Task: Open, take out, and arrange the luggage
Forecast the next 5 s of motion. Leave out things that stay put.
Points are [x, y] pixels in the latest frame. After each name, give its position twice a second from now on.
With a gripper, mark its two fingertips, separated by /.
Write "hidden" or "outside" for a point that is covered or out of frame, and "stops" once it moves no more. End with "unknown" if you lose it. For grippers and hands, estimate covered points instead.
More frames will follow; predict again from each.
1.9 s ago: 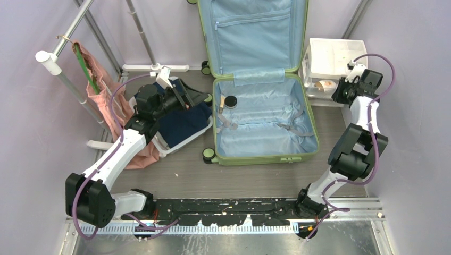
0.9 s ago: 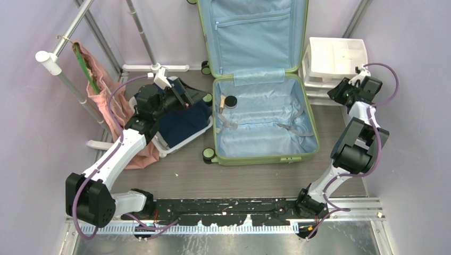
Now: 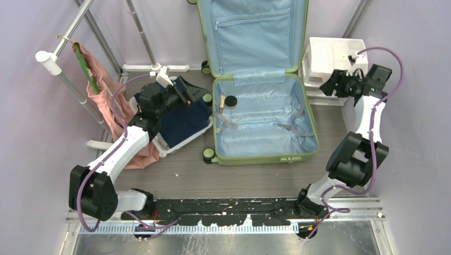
robot's left gripper: [198, 95]/[207, 90] [200, 96]/[208, 90] [199, 96]/[207, 90] [199, 96]/[207, 90] [200, 96]/[208, 90] [203, 97]/[211, 92] [202, 97]/[210, 92] [200, 98]/[211, 93] [208, 101]/[218, 98] [213, 103]/[215, 103] [211, 103]/[212, 103]
robot's right gripper: [320, 87]/[333, 87] [303, 63]/[322, 60] [305, 61]/[313, 61] [310, 61]/[313, 61] [313, 69]/[316, 68] [315, 72]/[318, 71] [316, 66]/[319, 66] [312, 69]/[315, 69] stops

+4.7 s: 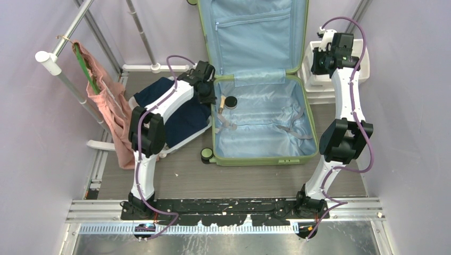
white drawer organizer: [335, 71] [331, 73] [330, 82] [330, 84] [330, 84] [330, 84] [330, 84] [330, 84] [330, 84] [331, 85] [333, 88]
white basket: [173, 118] [166, 116] [163, 115] stops
folded navy garment: [174, 112] [168, 111] [165, 109] stops
robot's left gripper: [213, 103]/[213, 103] [207, 104]/[208, 104] [204, 104]/[206, 103] [198, 90]/[208, 85] [227, 81]/[236, 73] [262, 82]/[272, 74] [283, 88]/[296, 81] [257, 103]/[272, 100] [218, 102]/[233, 101] [207, 103]/[223, 101] [205, 97]/[221, 93]
robot's right gripper: [311, 70]/[314, 70] [313, 71]/[315, 71] [311, 81]/[313, 80] [305, 86]/[319, 84] [329, 95]/[345, 97] [327, 113]/[342, 117] [327, 108]/[341, 111] [308, 70]/[325, 68] [307, 77]/[312, 76] [308, 80]/[311, 79] [315, 79]/[318, 78]

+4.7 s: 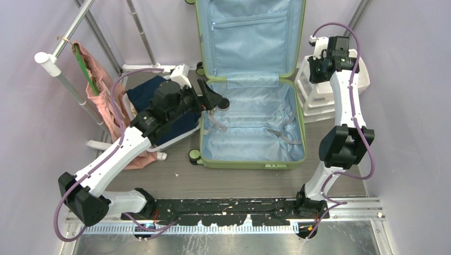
white drawer organizer: [331, 87] [335, 89] [338, 97] stops
robot's left gripper: [204, 99]/[221, 96] [208, 97]/[223, 94] [215, 99]/[229, 95] [217, 99]/[230, 94] [231, 89]/[244, 85] [272, 89]/[291, 86] [290, 95]/[308, 93] [267, 106]/[282, 107] [244, 106]/[258, 107] [244, 107]/[257, 108] [242, 110]/[255, 111]
robot's right gripper: [311, 80]/[314, 79] [316, 81]/[318, 80] [314, 90]/[317, 89] [310, 87]/[328, 85] [324, 123]/[338, 129] [331, 132]/[343, 140] [331, 125]/[345, 130] [334, 111]/[351, 96] [336, 107]/[342, 94] [325, 108]/[327, 96] [323, 105]/[323, 105]

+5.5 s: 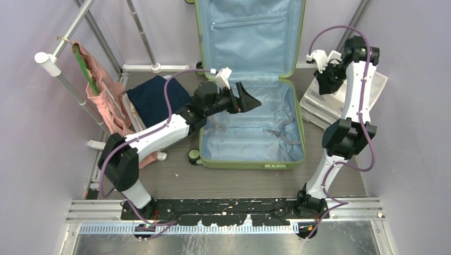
white drawer organizer: [342, 99] [342, 99] [346, 100] [347, 99] [346, 99] [345, 100] [345, 101] [353, 103] [350, 103] stops
robot's left gripper: [248, 104]/[260, 103] [270, 102]/[278, 96] [300, 103]/[306, 98] [312, 103]/[318, 101] [313, 101]/[320, 99] [316, 103]/[323, 100] [318, 105]/[323, 103] [315, 107]/[318, 105] [308, 106]/[313, 101] [302, 107]/[310, 98] [291, 105]/[301, 96]
robot's right gripper: [320, 92]/[321, 91] [319, 81]/[321, 80] [331, 79]/[332, 79] [336, 78]/[338, 79] [334, 80]/[336, 80] [334, 81]/[335, 81] [333, 82]/[335, 83] [336, 85]/[337, 85] [330, 83]/[331, 83] [325, 82]/[327, 81] [324, 84]/[328, 84]

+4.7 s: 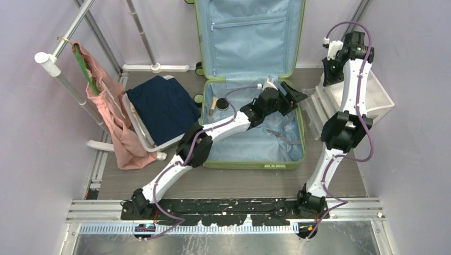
round black-lidded jar: [223, 104] [223, 104] hidden [223, 104] [223, 104] [223, 104] [223, 104] [225, 105] [227, 105] [233, 104] [247, 107]
robot's left gripper: [297, 105]/[306, 96] [278, 107]/[290, 101] [225, 100]/[243, 104] [213, 99]/[230, 107] [216, 103]/[230, 111] [216, 101]/[230, 107] [219, 102]/[232, 106] [219, 103]/[231, 108] [221, 104]/[232, 107] [228, 98]/[238, 102] [246, 109]/[254, 117]
robot's right gripper: [326, 85]/[327, 84] [320, 81]/[334, 78] [307, 77]/[326, 70] [282, 102]/[294, 94] [276, 113]/[288, 105] [276, 115]/[288, 108] [276, 114]/[288, 108] [276, 114]/[288, 108] [275, 115]/[287, 108] [272, 112]/[283, 109] [266, 102]/[275, 107]

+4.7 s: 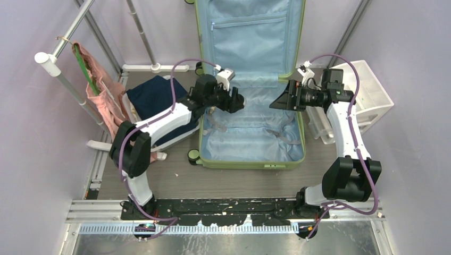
round black-lidded jar: [238, 102] [255, 111] [258, 114] [261, 117] [275, 112] [304, 105] [317, 106] [318, 110] stops
robot's left gripper: [234, 101]/[244, 106] [251, 109]/[259, 117] [255, 113]/[262, 122] [255, 112]/[263, 122] [246, 111]/[259, 127] [230, 122]/[245, 137] [222, 120]/[237, 134] stops
robot's right gripper: [270, 106]/[281, 107] [261, 107]/[269, 111] [258, 110]/[265, 114] [257, 115]/[261, 116] [266, 114]/[270, 113] [305, 107]/[312, 104] [315, 107]/[322, 104] [313, 110]/[322, 105] [311, 108]/[318, 105] [314, 108]/[323, 103] [315, 110]/[322, 106]

